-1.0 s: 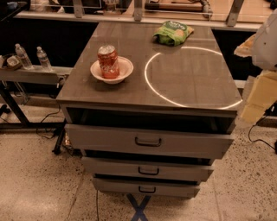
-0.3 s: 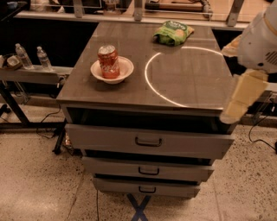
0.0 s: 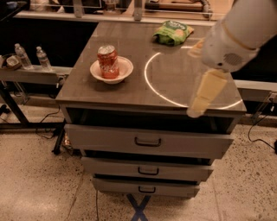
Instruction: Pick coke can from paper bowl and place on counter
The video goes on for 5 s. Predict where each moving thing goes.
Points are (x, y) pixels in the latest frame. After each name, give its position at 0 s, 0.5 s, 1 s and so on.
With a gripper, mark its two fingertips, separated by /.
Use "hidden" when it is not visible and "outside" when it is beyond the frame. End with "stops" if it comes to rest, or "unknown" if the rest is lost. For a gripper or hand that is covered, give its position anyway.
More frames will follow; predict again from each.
red coke can: (109, 62) (109, 62) (109, 62) (109, 62) (109, 62) (109, 62) (109, 61) (117, 54) (126, 37) (120, 36) (109, 31)
robot gripper with yellow fingers: (193, 114)/(189, 52) (161, 105)/(157, 46) (157, 101)/(156, 44) (137, 86)/(142, 36) (113, 76)/(124, 34) (102, 72)/(114, 39) (98, 66)/(108, 48) (104, 55)/(114, 39) (113, 37)/(123, 22) (107, 37)/(116, 22) (96, 30)/(105, 16)

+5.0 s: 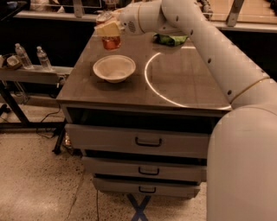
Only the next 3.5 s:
red coke can: (109, 31) (109, 26) (119, 25) (123, 34) (126, 39) stops
robot gripper with yellow fingers: (96, 30)/(105, 16) (97, 24)/(106, 12) (106, 24)/(115, 12) (112, 31)/(120, 21) (115, 36)/(123, 27) (114, 42)/(128, 26) (118, 34)/(133, 18) (122, 25)/(136, 10)

